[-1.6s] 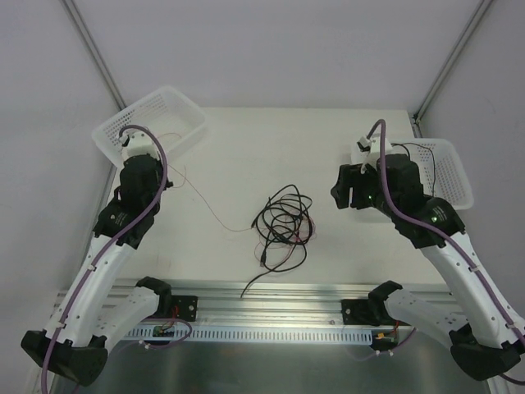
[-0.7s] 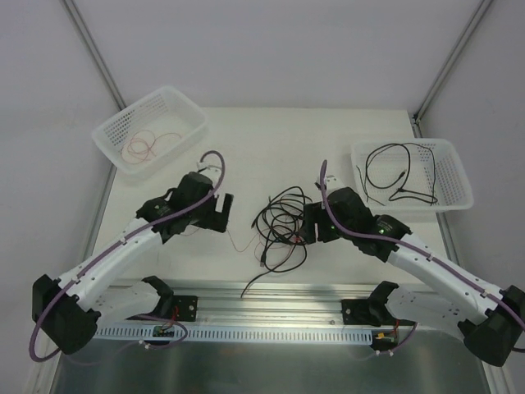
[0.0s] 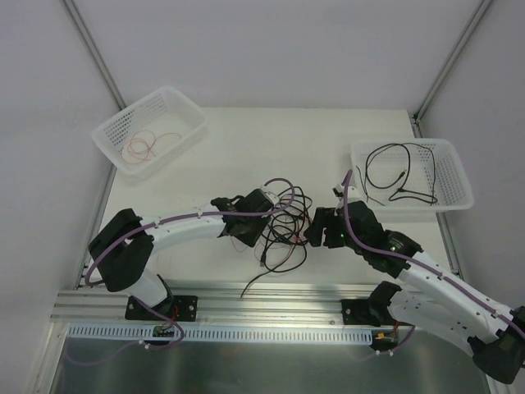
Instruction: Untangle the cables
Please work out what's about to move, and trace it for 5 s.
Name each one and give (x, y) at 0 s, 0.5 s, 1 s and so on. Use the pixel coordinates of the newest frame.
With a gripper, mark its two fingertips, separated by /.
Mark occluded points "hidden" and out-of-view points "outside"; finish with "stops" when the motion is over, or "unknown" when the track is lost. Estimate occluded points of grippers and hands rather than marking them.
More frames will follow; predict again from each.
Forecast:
thin red wire: (240, 235) (230, 228) (214, 218) (188, 200) (200, 195) (184, 142) (160, 104) (155, 130) (156, 140) stops
thick black USB cable: (285, 224) (284, 224) (288, 222) (300, 214) stops
coiled black cable: (287, 227) (286, 227) (288, 226) (297, 223) stops
robot's left gripper: (249, 237)/(255, 241) (251, 230)/(252, 231) (201, 190)/(202, 190) (164, 147)/(165, 147) (184, 157)/(185, 156) (161, 70)/(162, 70) (121, 19)/(122, 19) (135, 83)/(137, 82) (149, 136)/(175, 129) (226, 201)/(251, 199) (248, 242)/(275, 241)
robot's right gripper: (305, 233)/(324, 231) (295, 229)/(310, 230) (321, 222)/(322, 222) (343, 222)/(345, 222) (323, 228)/(344, 231) (327, 226)/(355, 226) (323, 233)/(351, 230) (319, 236)/(346, 232) (318, 231)/(345, 230) (315, 227)/(342, 227) (318, 218)/(330, 219)

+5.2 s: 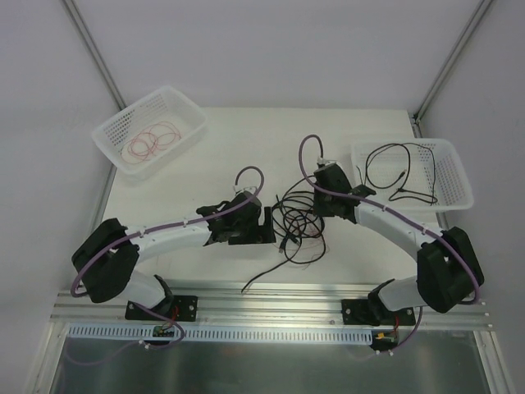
thin red wire: (299, 232) (299, 214) (297, 245) (297, 250) (297, 250) (297, 250) (299, 233) (333, 192) (328, 200) (303, 212) (298, 212)
thin red wire: (295, 235) (294, 212) (292, 243) (292, 247) stops
thick black USB cable: (298, 213) (285, 180) (288, 203) (284, 214) (283, 216) (282, 216) (279, 216) stops
coiled black cable: (299, 225) (283, 190) (288, 212) stops
thin flat black cable: (285, 238) (279, 222) stops
robot's left gripper: (249, 241)/(275, 239) (230, 224)/(255, 222) (226, 224)/(251, 222) (227, 231)/(253, 230) (246, 234)/(264, 234) (256, 238)/(258, 238) (249, 234)/(250, 233) (234, 234)/(235, 233) (222, 228)/(246, 222) (245, 208)/(267, 218) (266, 205)/(284, 227)
robot's right gripper: (315, 210)/(315, 210) (298, 156)/(298, 156) (302, 181)/(303, 181) (285, 198)/(303, 195) (311, 246)/(321, 243) (298, 237)/(302, 235) (299, 223)/(299, 223) (359, 153)/(359, 153) (343, 161)/(343, 161) (307, 180)/(307, 180) (300, 178)/(300, 178)

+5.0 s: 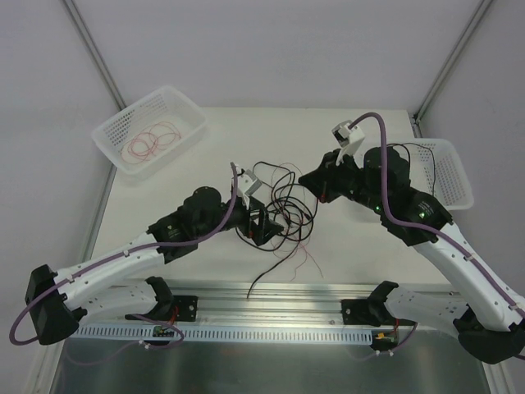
thin red wire: (299, 212) (294, 210) (293, 210) (284, 211) (275, 212) (227, 149) (170, 116) (158, 130) (153, 138) stops
robot's left gripper: (265, 205)/(284, 227) (272, 214)/(286, 240) (274, 207)/(291, 231) (282, 209)/(283, 210) (271, 196)/(272, 197) (221, 127)/(221, 127) (150, 82)/(151, 82) (127, 91)/(127, 90) (129, 129)/(154, 120) (188, 160)/(215, 157) (225, 227)/(250, 226)
robot's right gripper: (300, 178)/(300, 178) (297, 176)/(297, 176) (293, 177)/(293, 177) (297, 178)/(297, 178) (311, 192)/(334, 182) (321, 212)/(348, 199) (317, 223)/(343, 211) (307, 223)/(333, 210) (303, 223)/(329, 212) (305, 227)/(330, 222) (300, 245)/(311, 242)

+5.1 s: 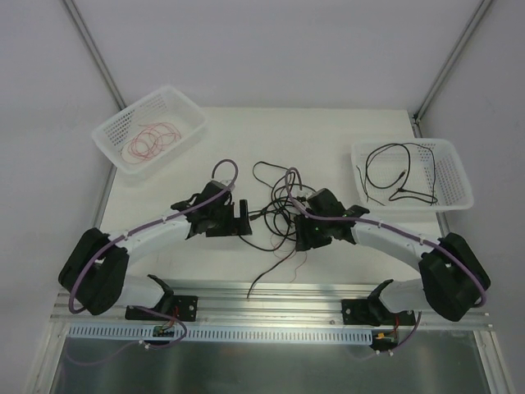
thin red wire: (293, 250) (288, 249) (296, 239) (343, 206) (327, 215) (314, 218) (311, 218) (299, 203) (257, 150) (182, 115) (155, 118)
thick black USB cable: (277, 216) (276, 216) (266, 213) (249, 207) stops
coiled black cable: (288, 215) (286, 213) (284, 210) (273, 204) stops
robot's left gripper: (227, 233)/(251, 232) (242, 232)/(244, 232) (221, 218)/(222, 217) (202, 219)/(203, 218) (197, 217)/(220, 207) (250, 205)/(271, 217) (295, 206)/(308, 228) (301, 195)/(302, 195) (257, 117)/(258, 118) (184, 47)/(185, 47) (138, 51)/(138, 51)
robot's right gripper: (296, 249)/(307, 245) (294, 247)/(298, 246) (318, 227)/(318, 227) (379, 184)/(379, 184) (351, 191)/(351, 191) (333, 192)/(333, 192) (331, 199)/(331, 199) (335, 209)/(344, 206) (332, 224)/(352, 219) (329, 227)/(350, 222) (322, 228)/(347, 222)

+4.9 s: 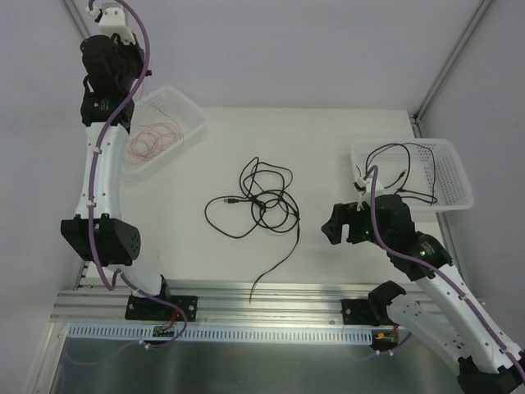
thin red wire: (156, 115) (152, 134) (154, 140) stops
thick black USB cable: (250, 207) (250, 207) (250, 207) (250, 207) (250, 207) (250, 207) (256, 200) (272, 210) (263, 210) (262, 216) (262, 223)
coiled black cable: (273, 204) (273, 204) (273, 204) (273, 204) (273, 204) (273, 204) (272, 190) (296, 200) (292, 197) (290, 213) (289, 229)
thin flat black cable: (272, 220) (272, 220) (272, 220) (272, 220) (272, 220) (272, 220) (262, 218) (262, 225) (259, 225) (260, 227) (262, 230)
robot's left gripper: (142, 50)/(143, 50) (135, 93)/(147, 91) (138, 125)/(165, 115) (211, 209)/(235, 208) (223, 232)/(248, 234) (226, 232)/(245, 232) (227, 232)/(237, 231) (228, 232)/(235, 231) (219, 225)/(221, 225) (215, 208)/(228, 205) (214, 242)/(236, 232)
robot's right gripper: (323, 227)/(348, 222) (315, 229)/(340, 223) (315, 229)/(339, 223) (305, 237)/(325, 233) (281, 229)/(295, 225) (262, 227)/(269, 224) (267, 194)/(268, 194) (309, 161)/(309, 161) (319, 157)/(319, 156) (315, 223)/(315, 223) (303, 230)/(324, 225)

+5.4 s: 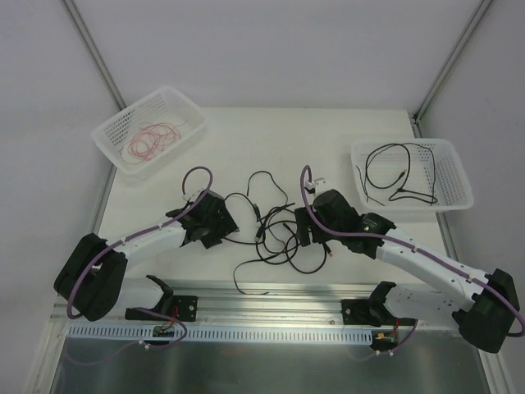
thick black USB cable: (262, 228) (259, 223) (248, 180) (248, 173) (248, 173) (248, 178) (262, 162) (321, 117) (349, 105) (391, 103) (439, 94)
coiled black cable: (289, 241) (289, 241) (268, 220) (265, 220) (263, 220) (263, 221) (266, 223) (277, 228) (282, 230) stops
robot's left gripper: (222, 240)/(238, 230) (229, 228)/(230, 227) (215, 156)/(216, 156) (209, 128)/(210, 128) (214, 138)/(215, 138) (216, 146)/(217, 146) (204, 172)/(231, 173) (226, 205)/(251, 212) (250, 219)/(271, 224) (226, 215)/(250, 211) (193, 197)/(220, 194)
robot's right gripper: (298, 234)/(319, 227) (288, 241)/(310, 234) (294, 244)/(316, 244) (296, 238)/(316, 237) (276, 214)/(294, 201) (265, 216)/(271, 209) (272, 188)/(272, 187) (313, 115)/(313, 115) (311, 113)/(311, 113) (352, 99)/(352, 99) (432, 98)/(432, 98)

